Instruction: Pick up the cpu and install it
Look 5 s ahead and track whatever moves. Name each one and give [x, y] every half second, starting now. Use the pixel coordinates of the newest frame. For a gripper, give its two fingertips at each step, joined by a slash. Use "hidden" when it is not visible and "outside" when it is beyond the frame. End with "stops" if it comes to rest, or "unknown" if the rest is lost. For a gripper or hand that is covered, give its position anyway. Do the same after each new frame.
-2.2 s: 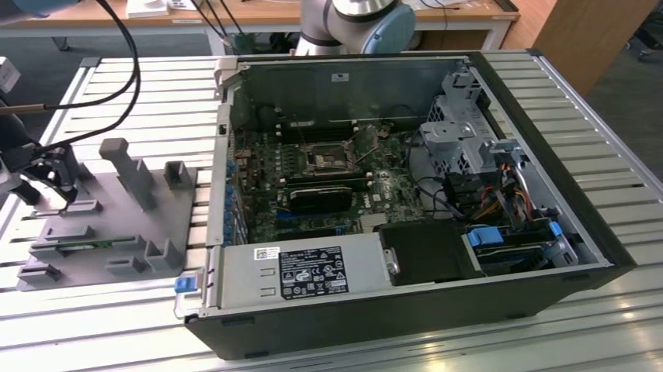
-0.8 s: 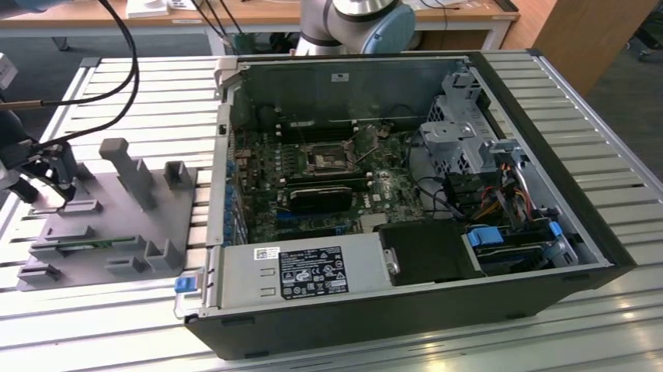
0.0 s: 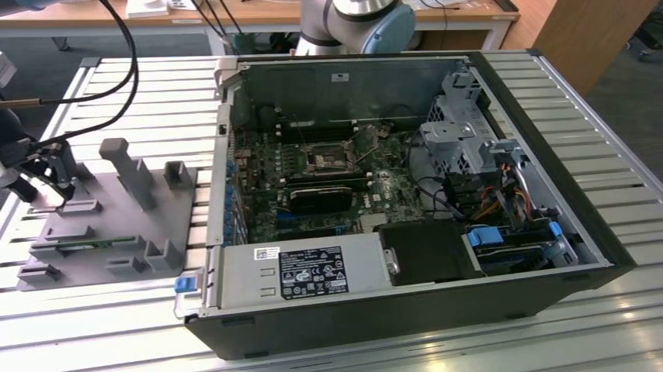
square silver CPU: [47, 198] [46, 198] [45, 197] [45, 197] [44, 196] [42, 194] [38, 190] [33, 185] [29, 181] [23, 174] [16, 167]
gripper: [76, 210]/[44, 213] [75, 210]/[43, 212] [74, 209]/[42, 211] [74, 208]/[42, 211] [74, 208]/[41, 210] [72, 207]/[40, 209] [69, 204]/[36, 206] [65, 199]/[31, 201] [60, 194]/[25, 196] [54, 188]/[19, 191] [49, 183]/[13, 185]

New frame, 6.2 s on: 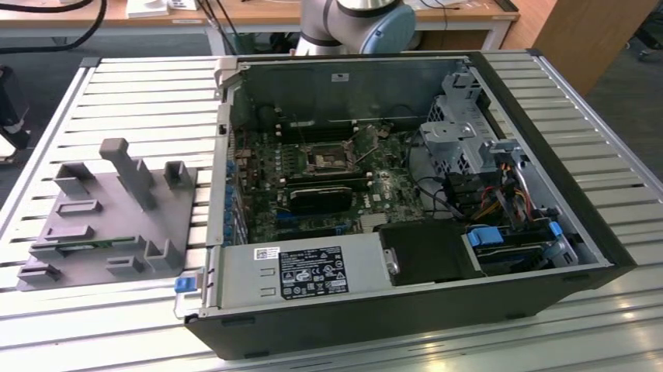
gripper: [32, 164]/outside [24, 156]/outside [17, 149]/outside [10, 141]/outside [4, 135]/outside outside outside outside outside outside [10, 111]/outside

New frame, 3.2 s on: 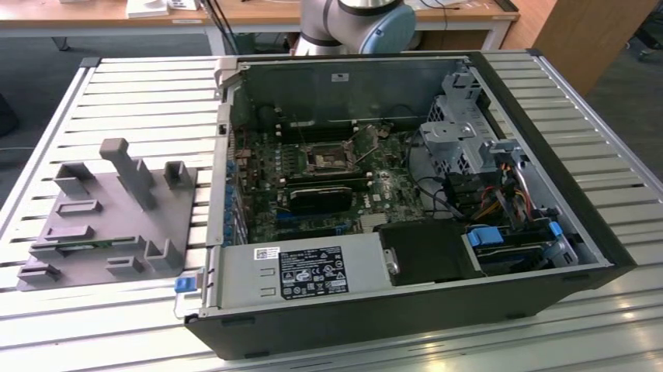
square silver CPU: hidden hidden hidden hidden hidden hidden hidden [28, 88] [37, 87] [47, 87] [57, 86]
gripper: outside outside outside [3, 111]/outside [16, 111]/outside [35, 109]/outside [53, 108]/[9, 110] [67, 107]/[24, 109] [80, 106]/[37, 108] [90, 106]/[47, 108] [96, 105]/[54, 107]

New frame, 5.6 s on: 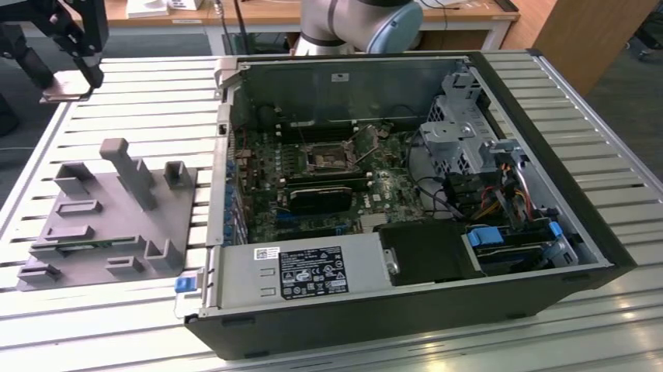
square silver CPU: [68, 86] [73, 86] [78, 86] [83, 86] [88, 85] [98, 85] [111, 84] [124, 84] [137, 84] [147, 84] [155, 83]
gripper: [102, 105]/[60, 107] [106, 105]/[64, 107] [110, 104]/[68, 106] [115, 104]/[73, 106] [119, 104]/[77, 106] [128, 103]/[86, 105] [141, 103]/[99, 104] [154, 102]/[113, 104] [166, 101]/[125, 103] [176, 100]/[135, 102] [183, 100]/[142, 102]

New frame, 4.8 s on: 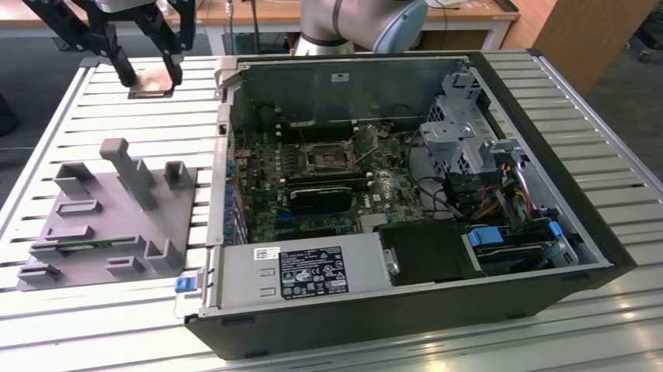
square silver CPU: [152, 84] [159, 83] [166, 83] [172, 83] [177, 83] [183, 83] [189, 83] [197, 83] [208, 82] [218, 82] [227, 82]
gripper: [180, 100]/[140, 102] [187, 100]/[147, 101] [193, 99]/[153, 101] [198, 99]/[159, 101] [204, 99]/[164, 100] [210, 98]/[170, 100] [215, 98]/[176, 100] [223, 98]/[183, 99] [234, 97]/[195, 99] [243, 97]/[204, 99] [251, 97]/[213, 99]

